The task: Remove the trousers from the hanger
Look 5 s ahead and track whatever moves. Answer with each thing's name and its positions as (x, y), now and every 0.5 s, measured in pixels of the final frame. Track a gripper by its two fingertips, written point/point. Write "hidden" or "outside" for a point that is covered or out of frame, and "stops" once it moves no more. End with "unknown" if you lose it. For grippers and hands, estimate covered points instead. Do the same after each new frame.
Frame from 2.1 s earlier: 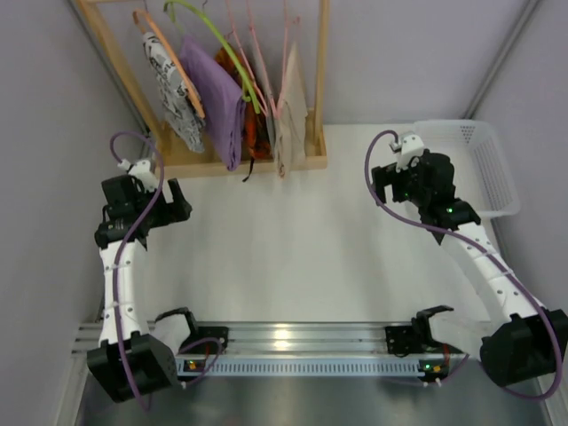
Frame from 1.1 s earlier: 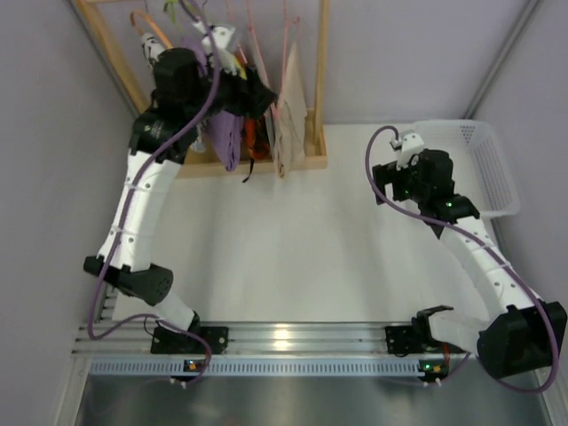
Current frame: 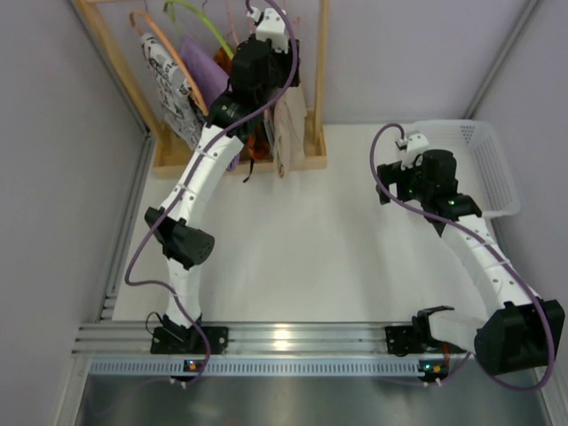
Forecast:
beige trousers: (290, 117) (289, 114) (287, 110) (289, 99) (284, 97) (270, 122) (272, 150) (290, 149) (300, 132) (321, 135) (326, 135)
pink wire hanger: (286, 57) (287, 54) (288, 50) (285, 42) (276, 42) (263, 63) (266, 86) (288, 83) (306, 68) (320, 71) (325, 71)
robot's left gripper: (276, 56)/(298, 60) (282, 60)/(292, 61) (283, 58)/(284, 58) (279, 50)/(279, 50) (273, 38)/(274, 38) (243, 53)/(243, 53) (254, 109)/(255, 109) (287, 80)/(288, 80) (301, 75)/(302, 75) (316, 78)/(316, 78) (319, 78)/(320, 78)
robot's right gripper: (378, 187)/(408, 178) (378, 189)/(408, 181) (378, 190)/(408, 182) (378, 190)/(408, 183) (378, 190)/(407, 182) (376, 190)/(406, 183) (371, 187)/(399, 177) (364, 193)/(388, 179) (360, 153)/(384, 143) (312, 158)/(328, 141) (303, 159)/(316, 142)

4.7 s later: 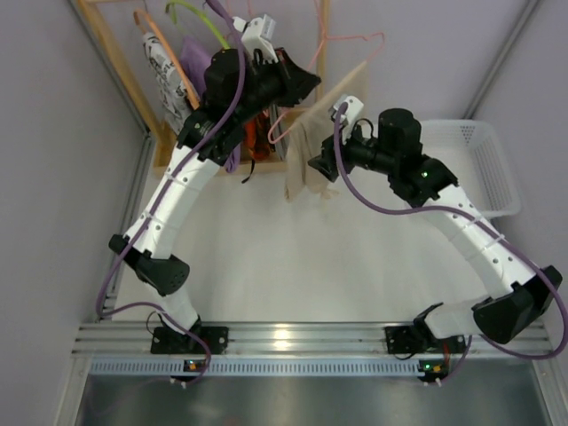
beige trousers: (326, 135) (326, 135) (325, 135) (335, 142) (352, 134) (382, 110) (433, 109) (452, 134) (457, 161) (449, 169) (449, 169)
pink wire hanger: (324, 70) (325, 71) (326, 72) (328, 89) (331, 120) (330, 150) (327, 159) (325, 160) (325, 159) (324, 148) (296, 90)
robot's left gripper: (318, 78)/(319, 78) (319, 78)/(320, 78) (321, 79)/(321, 79) (323, 98)/(323, 98) (327, 126)/(327, 126) (324, 154)/(324, 154) (320, 167)/(321, 167) (318, 162)/(318, 162) (318, 165)/(319, 165) (318, 154)/(319, 155) (291, 105)/(291, 105)
robot's right gripper: (308, 162)/(321, 145) (303, 155)/(315, 141) (309, 144)/(309, 144) (339, 118)/(339, 118) (371, 80)/(371, 80) (403, 43)/(403, 43) (479, 16)/(479, 16) (514, 75)/(514, 75) (488, 111)/(495, 112) (459, 141)/(490, 146) (470, 125)/(506, 128)

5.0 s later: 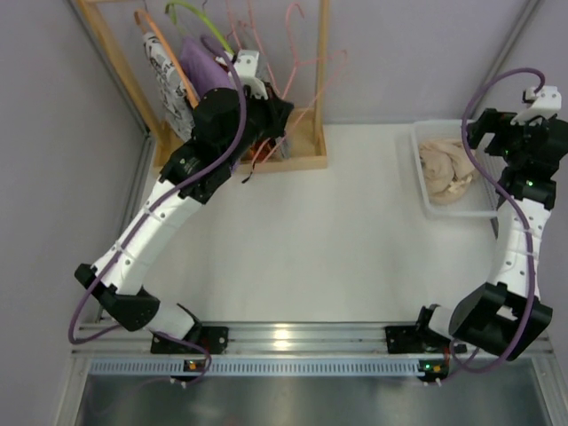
pink wire hanger: (296, 91) (272, 63) (286, 47) (298, 41) (297, 40) (290, 46) (283, 48) (280, 46) (278, 46) (285, 54) (284, 55)
robot's left gripper: (291, 105)/(291, 105) (264, 74)/(264, 74) (294, 51)/(294, 51) (299, 42)/(299, 42) (297, 44)/(297, 44) (286, 57)/(287, 57) (284, 57)/(284, 57) (281, 62)/(282, 62) (274, 61)/(275, 61) (283, 67)/(284, 67) (286, 68)/(287, 68)
robot's right gripper: (470, 125)/(506, 128) (465, 132)/(500, 136) (459, 140)/(493, 144) (459, 139)/(494, 143) (459, 141)/(494, 145) (459, 142)/(494, 145) (456, 146)/(491, 149) (456, 149)/(491, 151) (434, 129)/(458, 129) (322, 97)/(329, 95) (295, 100)/(303, 96)

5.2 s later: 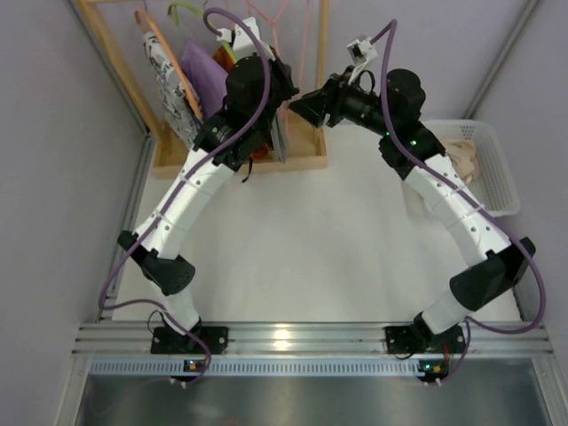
pink wire hanger: (284, 55) (289, 55) (286, 46) (292, 38) (300, 29) (304, 25) (324, 25) (318, 25) (288, 36) (276, 45) (297, 41)
robot's left gripper: (286, 68)/(287, 68) (293, 70)/(293, 70) (279, 79)/(299, 75) (254, 73)/(295, 68) (179, 68)/(221, 57) (164, 77)/(204, 64) (156, 83)/(194, 68) (155, 89)/(190, 73) (154, 98)/(186, 81) (145, 108)/(177, 90) (143, 111)/(171, 91)
robot's right gripper: (289, 105)/(300, 99) (278, 112)/(283, 111) (292, 107)/(293, 108) (295, 100)/(295, 100) (313, 85)/(313, 85) (316, 73)/(316, 73) (330, 69)/(330, 69) (319, 76)/(319, 76) (280, 83)/(280, 83) (267, 76)/(267, 76) (284, 74)/(284, 74)

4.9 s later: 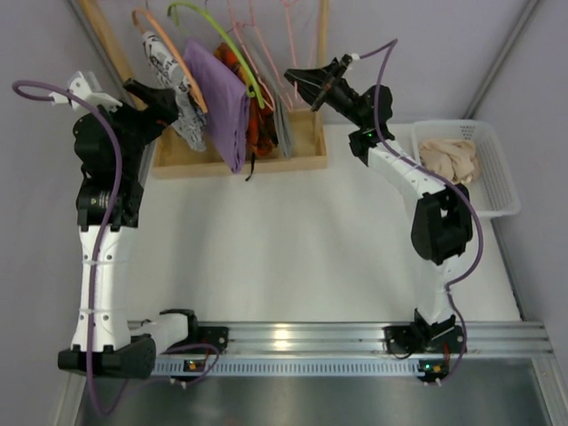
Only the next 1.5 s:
pink wire hanger: (299, 40) (284, 47) (273, 51) (277, 51)
robot's left gripper: (143, 111)/(171, 90) (143, 117)/(169, 96) (151, 123)/(184, 113) (184, 175)/(214, 179)
robot's right gripper: (285, 71)/(285, 72) (286, 87)/(274, 118) (323, 110)/(315, 135) (353, 153)/(375, 151)

